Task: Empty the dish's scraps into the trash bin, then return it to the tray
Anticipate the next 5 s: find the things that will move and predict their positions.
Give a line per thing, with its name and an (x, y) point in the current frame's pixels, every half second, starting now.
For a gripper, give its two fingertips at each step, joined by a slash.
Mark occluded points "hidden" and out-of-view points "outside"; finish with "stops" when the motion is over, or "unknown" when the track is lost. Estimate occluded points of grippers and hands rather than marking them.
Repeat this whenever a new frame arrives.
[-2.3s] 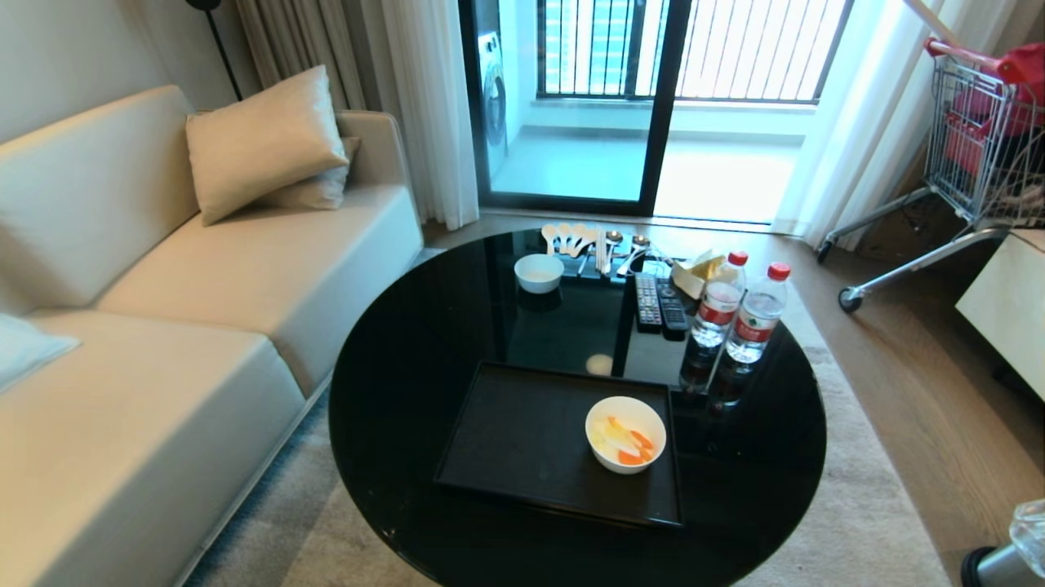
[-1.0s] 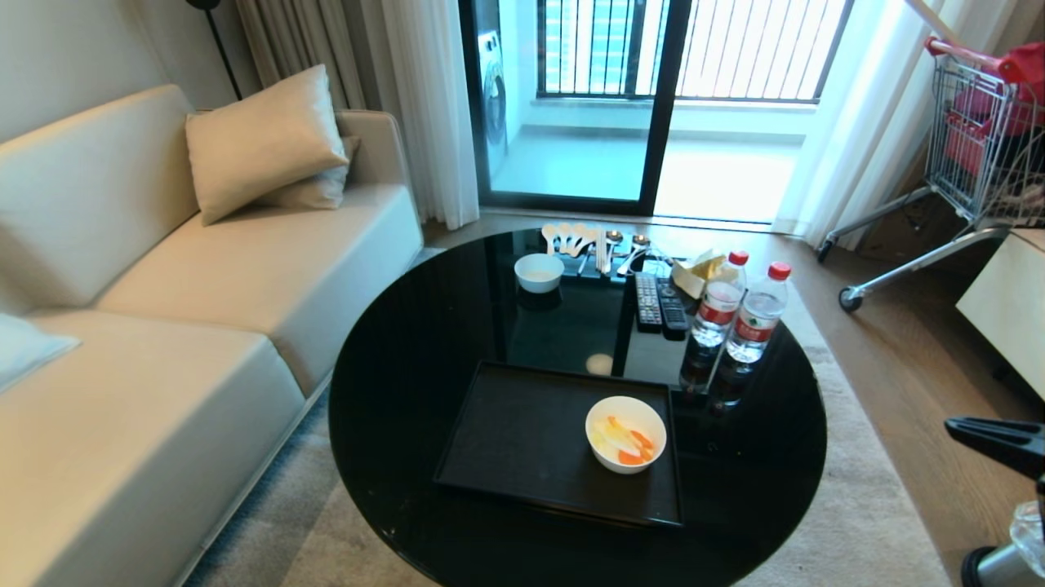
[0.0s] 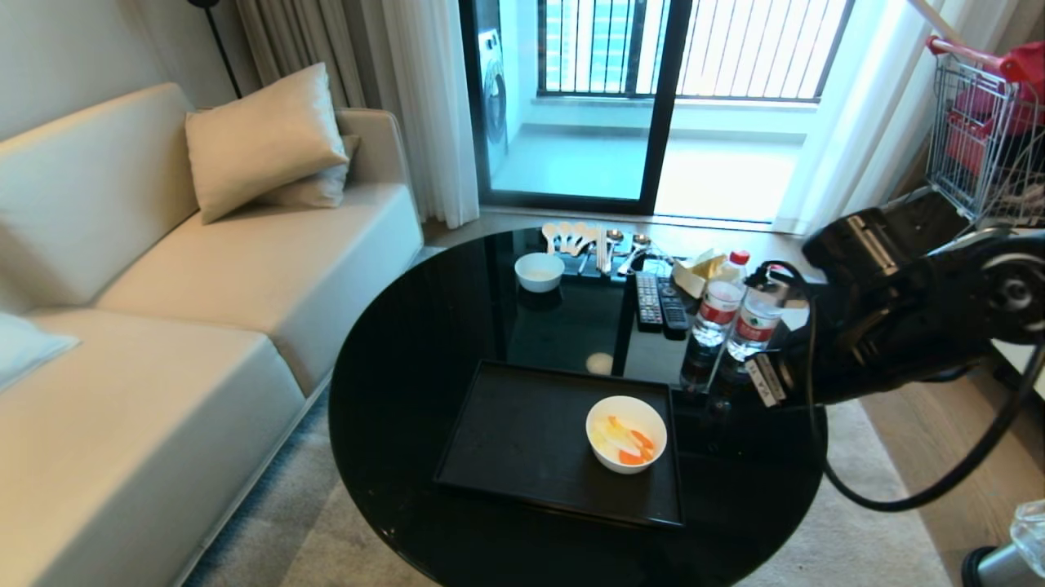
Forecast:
robot's right gripper: (737, 400)/(738, 400) (709, 409)/(711, 409) (687, 420)/(688, 420) (667, 429)/(710, 432) (655, 438)/(718, 440) (641, 446)/(710, 448) (629, 439)/(698, 442) (622, 432)/(690, 435) (634, 435)/(684, 437) (657, 441)/(659, 441) (655, 442)/(657, 442)

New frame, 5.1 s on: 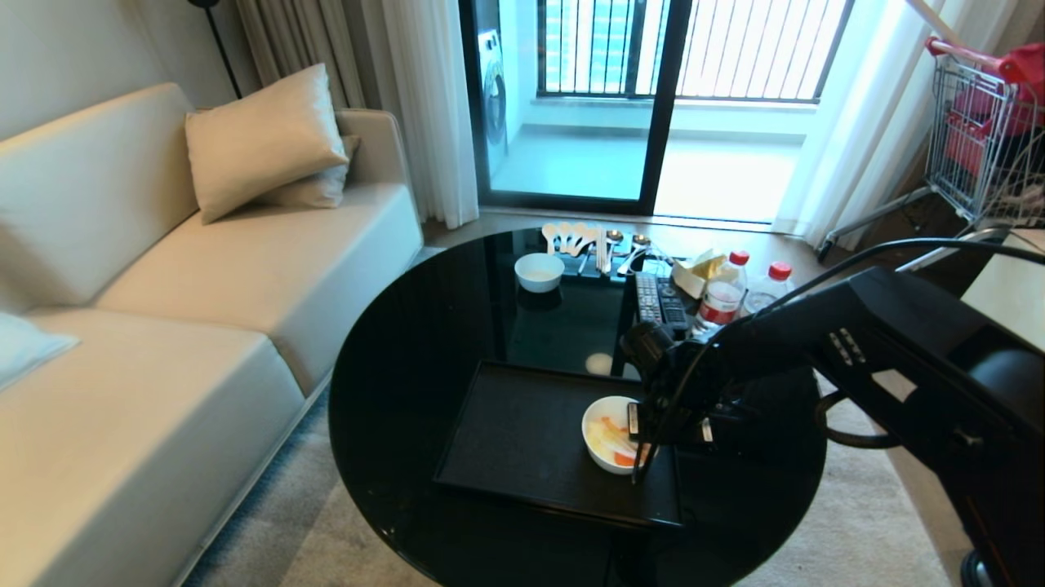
white bowl with food scraps: (621, 435) (634, 422) (671, 400) (713, 383) (804, 435) (895, 487) (928, 517) (939, 540) (936, 544) (931, 540) (926, 536)
robot's right gripper: (656, 442)/(657, 442) (671, 421)/(673, 422) (706, 400)/(708, 401) (755, 387)/(757, 388) (849, 435)/(852, 436) (971, 508)/(975, 510) (1010, 549)/(1014, 550) (1013, 564)/(1017, 565) (1011, 567)/(1015, 568) (1006, 566)/(1010, 568) (999, 561)/(1002, 562)

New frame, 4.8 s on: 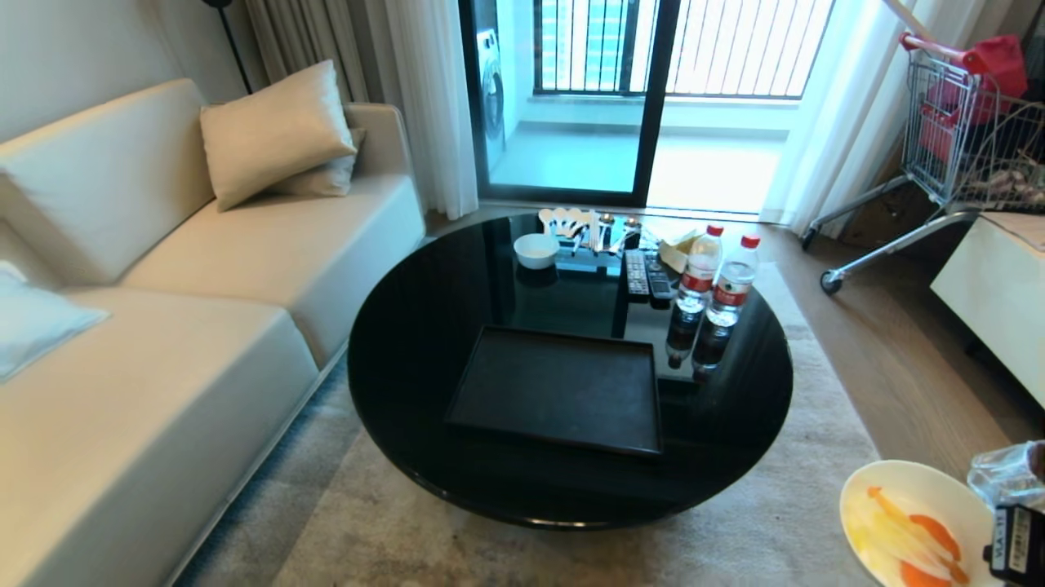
white bowl with food scraps: (927, 536) (923, 536) (923, 536) (928, 544) (930, 551) (930, 566) (929, 580) stops
robot's right gripper: (1000, 560)/(1004, 562) (996, 561)/(1000, 562) (992, 558)/(996, 559) (1003, 572)/(1007, 574) (1002, 576)/(1006, 577) outside outside stops

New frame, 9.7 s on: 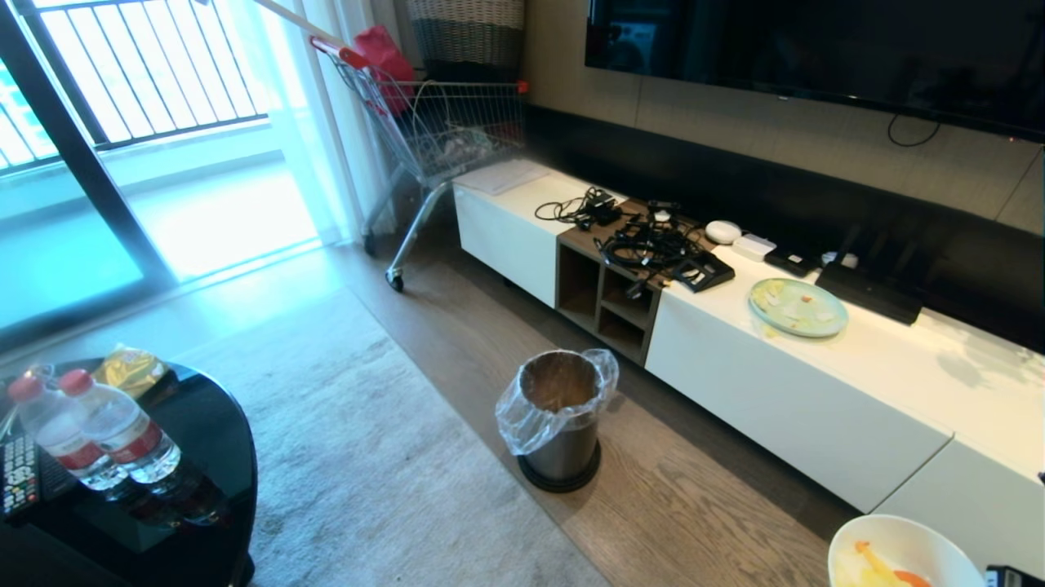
white bowl with food scraps: (913, 585) (912, 585) (911, 585) (911, 585) (911, 585) (911, 585) (911, 578) (903, 563) (892, 548) (883, 527) (870, 500)
robot's right gripper: outside outside outside outside outside outside outside outside (968, 582)/(972, 584) (956, 562)/(960, 564) (941, 524)/(944, 525)

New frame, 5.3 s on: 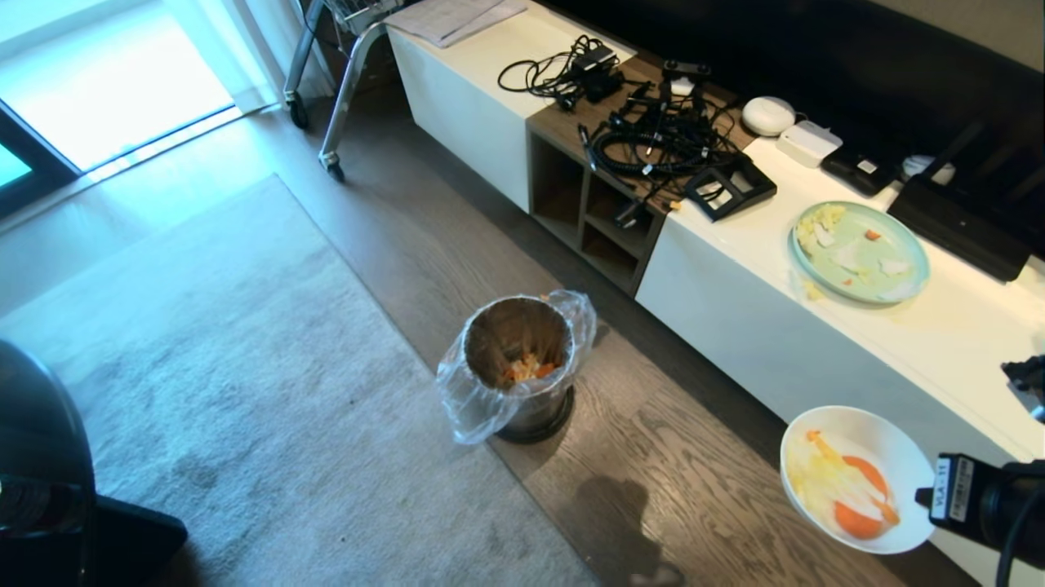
white bowl with food scraps: (859, 479) (832, 442) (813, 390) (801, 373) (769, 347) (726, 314) (676, 272) (613, 241) (570, 205) (553, 185) (544, 174)
robot's right gripper: (928, 501)/(931, 502) (895, 462)/(899, 463) (875, 409)/(878, 410) (858, 391)/(861, 392) (839, 356)/(841, 357) (784, 326)/(787, 326) (732, 277)/(734, 278) (665, 236)/(668, 236) (617, 187)/(620, 186) (599, 158)/(601, 157) (589, 144)/(592, 142)

